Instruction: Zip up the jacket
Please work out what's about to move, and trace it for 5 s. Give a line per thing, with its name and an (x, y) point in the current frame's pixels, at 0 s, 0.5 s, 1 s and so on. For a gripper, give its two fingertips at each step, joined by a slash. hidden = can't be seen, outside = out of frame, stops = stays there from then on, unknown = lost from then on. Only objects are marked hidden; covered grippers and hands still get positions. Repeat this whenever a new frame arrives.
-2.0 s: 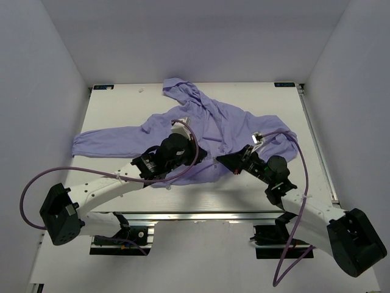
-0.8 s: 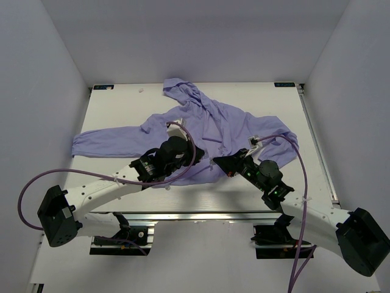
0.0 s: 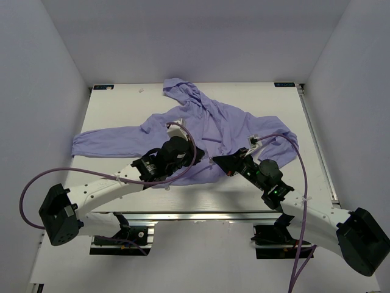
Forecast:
robot's left gripper: (203, 151)/(203, 151) (203, 153)/(203, 153) (203, 155)/(203, 155) (203, 156)/(203, 156) (203, 156)/(203, 156) (204, 157)/(204, 157) (205, 158)/(205, 158) (206, 157)/(206, 157) (208, 159)/(208, 159) (209, 165)/(209, 165) (214, 172)/(214, 172)

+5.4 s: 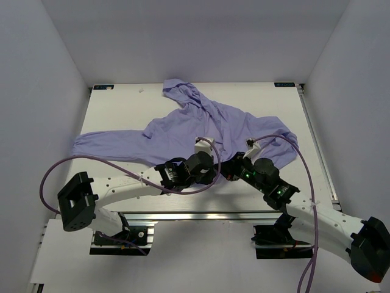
robot's left gripper: (215, 174)/(215, 174) (207, 174)/(214, 176) (185, 176)/(204, 176) (197, 182)/(206, 183) (203, 178)/(207, 178) (207, 178)/(207, 178) (208, 175)/(208, 175) (207, 178)/(207, 178) (207, 177)/(207, 177) (208, 182)/(208, 182) (207, 185)/(207, 185)
robot's right gripper: (214, 165)/(214, 165) (212, 171)/(212, 171) (212, 175)/(212, 175) (210, 174)/(210, 174) (211, 174)/(211, 174) (210, 174)/(210, 174) (212, 170)/(212, 170) (211, 170)/(211, 170) (210, 165)/(210, 165) (207, 173)/(207, 173) (206, 177)/(207, 177)

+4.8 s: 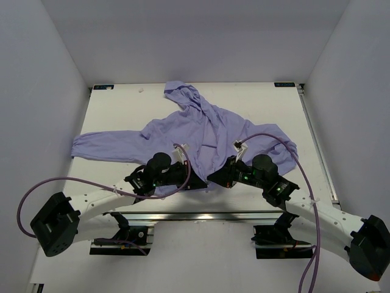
robot's right gripper: (207, 177)/(208, 176) (206, 178)/(206, 178) (206, 170)/(206, 170) (207, 166)/(207, 166) (209, 171)/(211, 171) (205, 180)/(214, 178) (207, 190)/(216, 184) (207, 189)/(209, 187) (209, 186)/(209, 186) (202, 176)/(202, 176) (198, 170)/(198, 170)

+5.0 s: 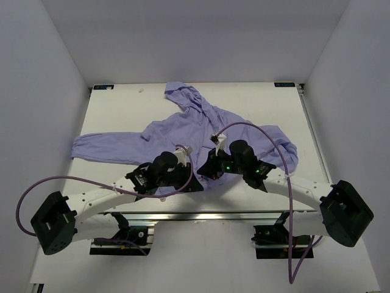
robot's left gripper: (203, 189)/(203, 189) (199, 186)/(199, 186) (198, 194)/(198, 194) (190, 195)/(200, 195) (188, 191)/(204, 195) (185, 179)/(203, 189) (192, 178)/(203, 187) (197, 177)/(205, 183) (199, 177)/(199, 178) (203, 173)/(203, 173) (203, 167)/(204, 168)
robot's right gripper: (198, 170)/(198, 170) (194, 170)/(194, 170) (201, 163)/(201, 163) (198, 176)/(198, 176) (200, 191)/(200, 191) (198, 175)/(198, 175) (198, 173)/(198, 173) (197, 171)/(197, 171) stops

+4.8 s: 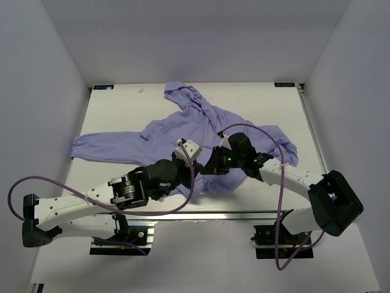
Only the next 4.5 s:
robot's left gripper: (203, 165)/(203, 165) (193, 175)/(210, 186) (192, 173)/(206, 181) (201, 175)/(202, 176) (203, 174)/(203, 174) (203, 163)/(203, 163) (202, 173)/(202, 173) (202, 196)/(202, 196) (194, 210)/(204, 215) (142, 128)/(160, 118)
robot's right gripper: (200, 172)/(200, 172) (200, 168)/(200, 168) (199, 169)/(199, 169) (200, 170)/(200, 170) (200, 170)/(200, 170) (200, 168)/(200, 168) (200, 117)/(200, 117) (202, 89)/(202, 89) (201, 102)/(214, 101) (239, 91)/(258, 95)

